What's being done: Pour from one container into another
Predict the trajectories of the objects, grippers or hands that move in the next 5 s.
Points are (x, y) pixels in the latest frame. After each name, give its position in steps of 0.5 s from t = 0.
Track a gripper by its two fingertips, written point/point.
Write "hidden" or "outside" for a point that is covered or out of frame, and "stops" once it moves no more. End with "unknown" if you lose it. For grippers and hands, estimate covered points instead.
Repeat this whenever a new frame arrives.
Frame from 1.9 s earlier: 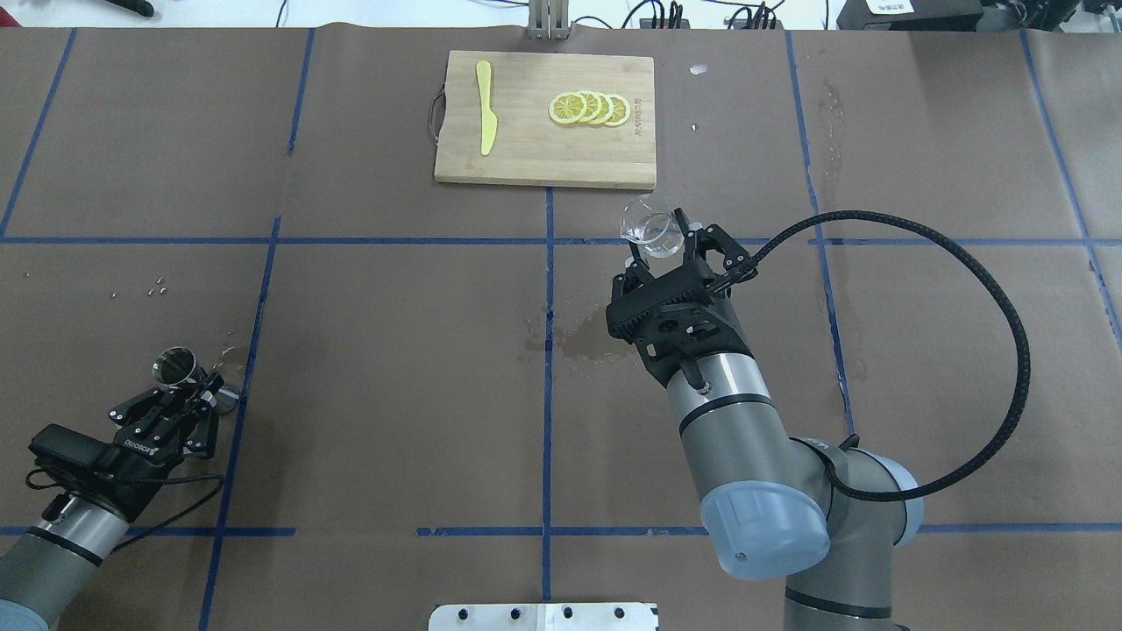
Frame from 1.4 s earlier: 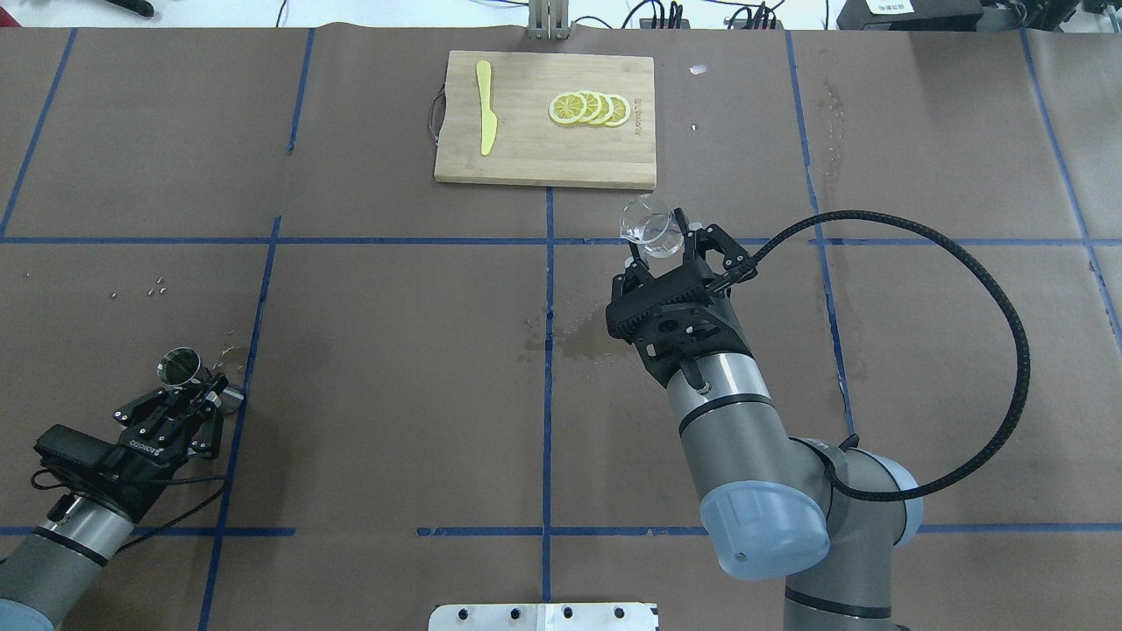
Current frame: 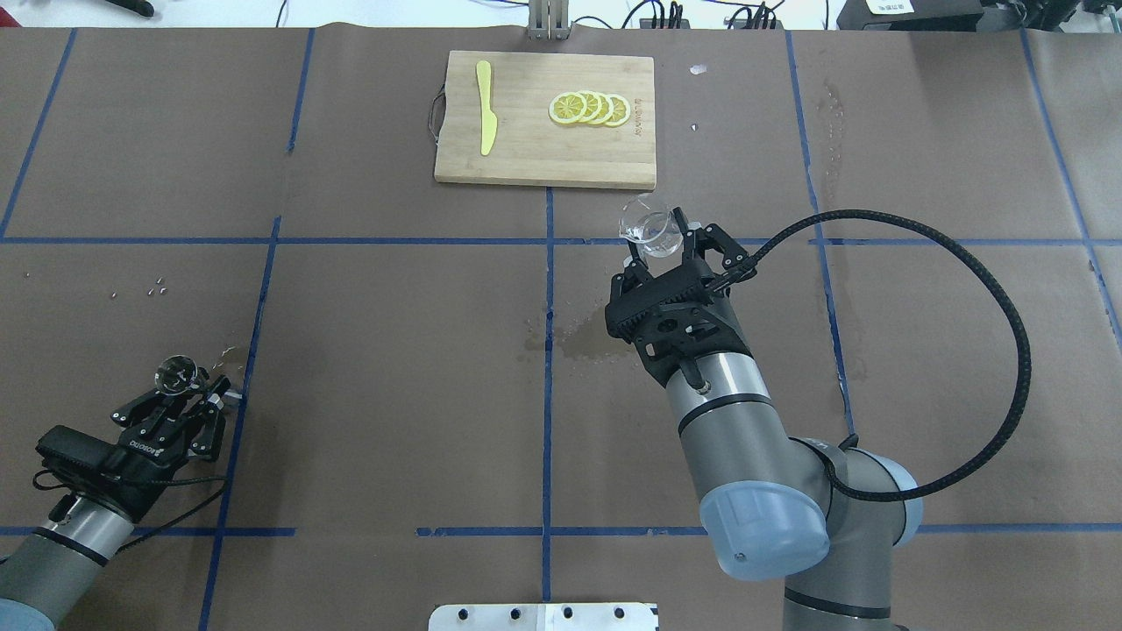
robot's left gripper: (207, 373)/(226, 379) (191, 370)/(227, 383) (174, 369)/(231, 391) (177, 360)/(235, 383) (171, 356)/(229, 383) (161, 349)/(219, 377) (154, 320)/(210, 350) (126, 267)/(179, 309) (60, 233)/(102, 285) outside outside

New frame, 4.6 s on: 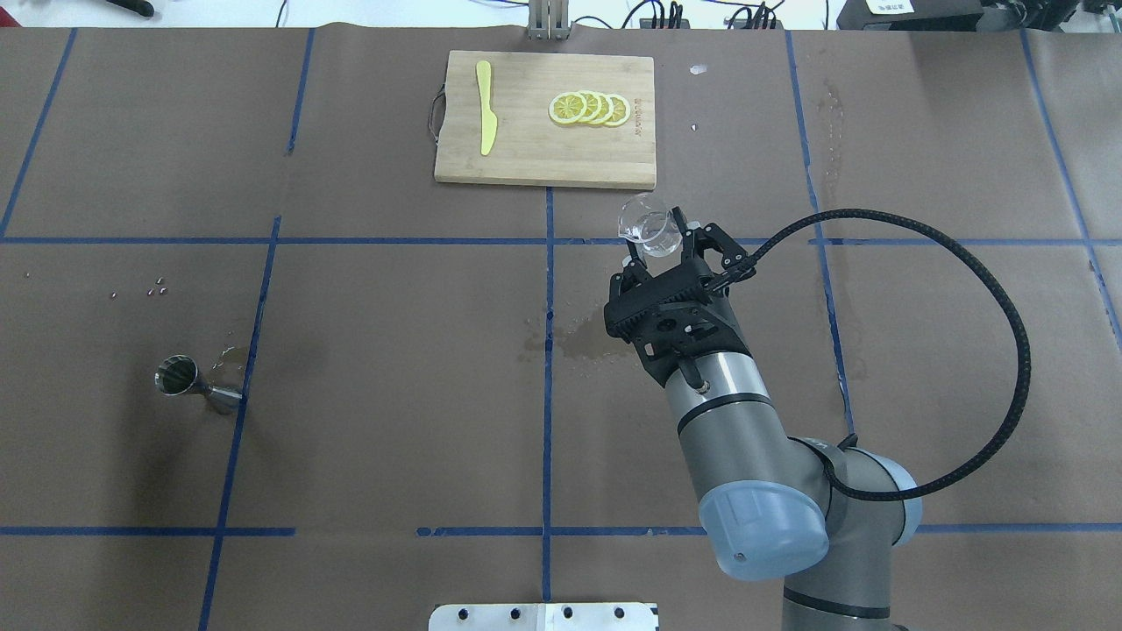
clear glass cup: (650, 224) (650, 224) (650, 224) (650, 223) (682, 230) (741, 245) (792, 259) (828, 277) (838, 302) (847, 327) (851, 341)
robot's right gripper: (634, 228)/(675, 206) (635, 229)/(676, 206) (635, 228)/(676, 206) (634, 227)/(676, 205) (660, 233)/(703, 213) (722, 244)/(765, 228) (779, 262)/(821, 254) (817, 283)/(857, 279) (823, 300)/(860, 299) (821, 321)/(856, 321) (823, 333)/(858, 334)

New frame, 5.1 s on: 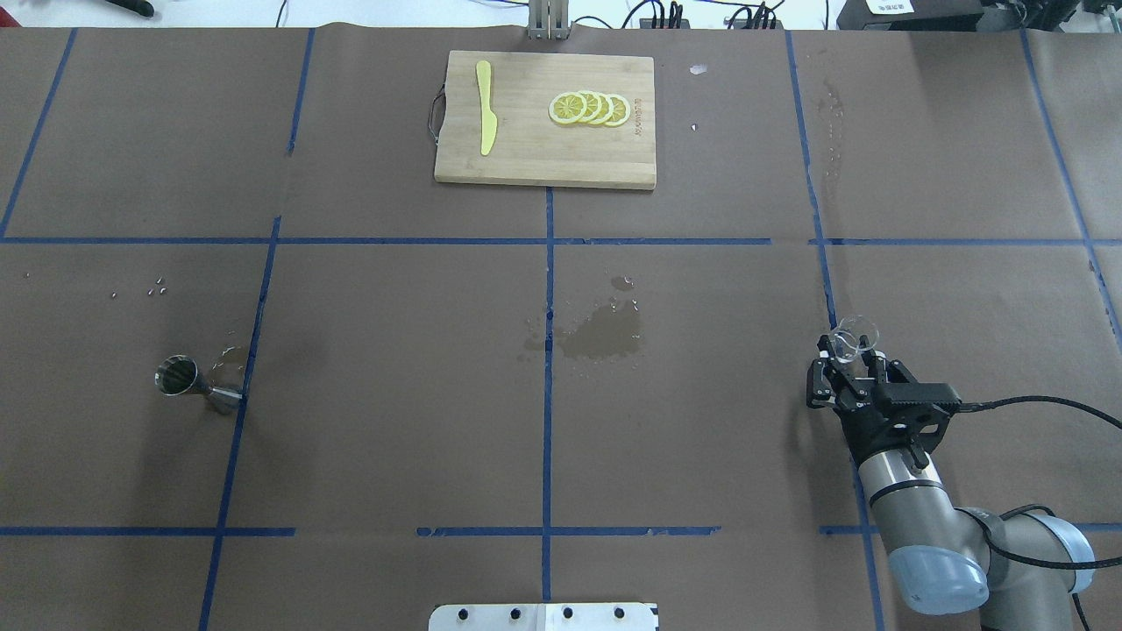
robot's right gripper: (824, 335)/(859, 336) (828, 341)/(863, 341) (827, 342)/(863, 342) (813, 347)/(877, 348) (816, 335)/(882, 337) (836, 303)/(908, 301) (858, 260)/(929, 259) (966, 224)/(1038, 216) outside outside outside

